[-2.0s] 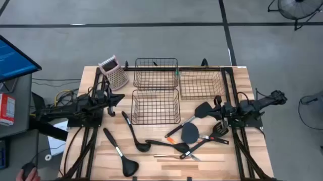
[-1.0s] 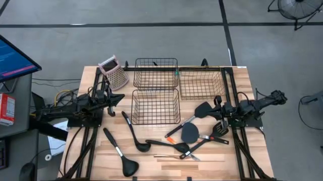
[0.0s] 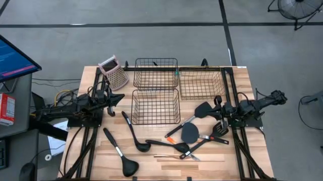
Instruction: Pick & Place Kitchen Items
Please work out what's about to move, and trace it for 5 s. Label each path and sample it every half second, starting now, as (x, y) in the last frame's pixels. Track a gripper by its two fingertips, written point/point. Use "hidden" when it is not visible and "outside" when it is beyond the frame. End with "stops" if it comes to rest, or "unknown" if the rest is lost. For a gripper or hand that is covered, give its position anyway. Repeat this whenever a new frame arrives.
robot's left gripper: (125, 95)/(125, 95) (122, 92)/(122, 93) (118, 89)/(118, 89) (117, 88)/(116, 89) (119, 87)/(118, 89) (128, 88)/(127, 91) stops
robot's right gripper: (205, 113)/(205, 112) (205, 112)/(205, 111) (214, 98)/(214, 97) (221, 87)/(221, 85) (215, 82)/(216, 78) (200, 83)/(204, 76) (194, 97)/(197, 89) (210, 123)/(212, 116) (215, 140)/(217, 133) (214, 144)/(216, 137) (213, 142)/(215, 138)

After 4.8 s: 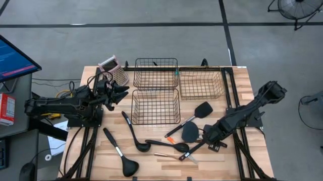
round-headed black spatula: (201, 137) (201, 136) (198, 136) (198, 134) (199, 134) (199, 134) (199, 134) (196, 141) (197, 138) (206, 103) (212, 84)
copper table knife: (199, 134) (197, 136) (192, 137) stops
robot's right gripper: (213, 143)/(216, 137) (214, 141)/(214, 139) (213, 140)/(213, 139) (209, 144)/(212, 139) (205, 143)/(210, 135) (208, 144)/(212, 137) (208, 141)/(210, 139) (205, 149)/(207, 146) (208, 153)/(208, 150) (204, 118)/(203, 115) (203, 98)/(203, 94)

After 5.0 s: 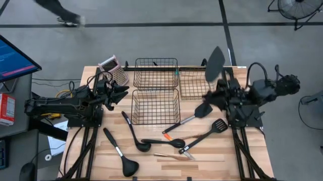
round-headed black spatula: (212, 84) (205, 58) (200, 66) (197, 72) (200, 76) (205, 80) (204, 82) (202, 83) (201, 86) stops
robot's right gripper: (203, 98)/(203, 94) (205, 68)/(207, 65) (208, 78)/(210, 75) (207, 81)/(208, 78) (217, 82)/(218, 79) (217, 86)/(218, 83) (216, 86)/(217, 83) (214, 88)/(215, 85) (213, 90)/(214, 87) (210, 90)/(211, 85) (206, 85)/(210, 77)

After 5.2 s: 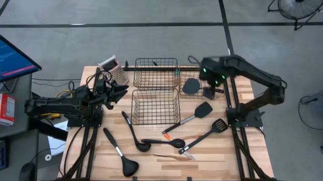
black slotted spatula: (206, 135) (206, 135) (206, 135) (207, 136) (206, 134) (213, 121) (219, 107) (232, 91) (269, 67) (280, 46) (242, 27)
black serving spoon: (166, 143) (166, 143) (166, 143) (166, 143) (161, 136) stops
robot's right gripper: (205, 93)/(209, 85) (216, 129)/(214, 119) (212, 134)/(208, 125) (212, 135)/(210, 130) (211, 137)/(211, 135) (199, 139)/(199, 137) (198, 113)/(196, 111) (221, 110)/(218, 107) (273, 62)/(272, 58) (308, 49)/(306, 46) (233, 23)/(236, 23)

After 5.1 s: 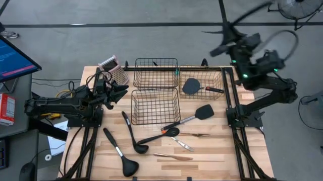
black slotted spatula: (235, 23) (207, 28) (201, 48) (202, 64) (198, 69) (197, 73) (196, 76) (197, 77) stops
robot's right gripper: (223, 23)/(226, 23) (200, 32)/(203, 30) (196, 58)/(198, 57) (200, 67)/(202, 66) (200, 73)/(201, 72) (200, 78)/(201, 76) (199, 79)/(200, 77) (197, 83)/(201, 78) (193, 80)/(197, 72) (202, 113)/(203, 104) (193, 126)/(191, 117)

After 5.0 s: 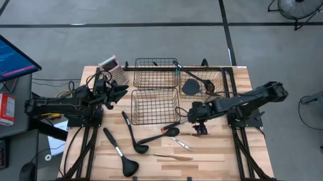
black spatula with steel neck: (191, 118) (191, 118) (191, 118) (194, 120) (197, 124) (209, 114) (231, 83) (229, 55) (212, 62) (202, 68) (196, 73)
robot's right gripper: (193, 126)/(191, 117) (189, 124)/(187, 115) (188, 121)/(187, 117) (190, 122)/(190, 120) (195, 131)/(195, 129) (200, 113)/(198, 111) (226, 91)/(223, 88) (219, 55)/(220, 53) (211, 59)/(214, 58) (196, 66)/(198, 65) (190, 73)/(192, 72)

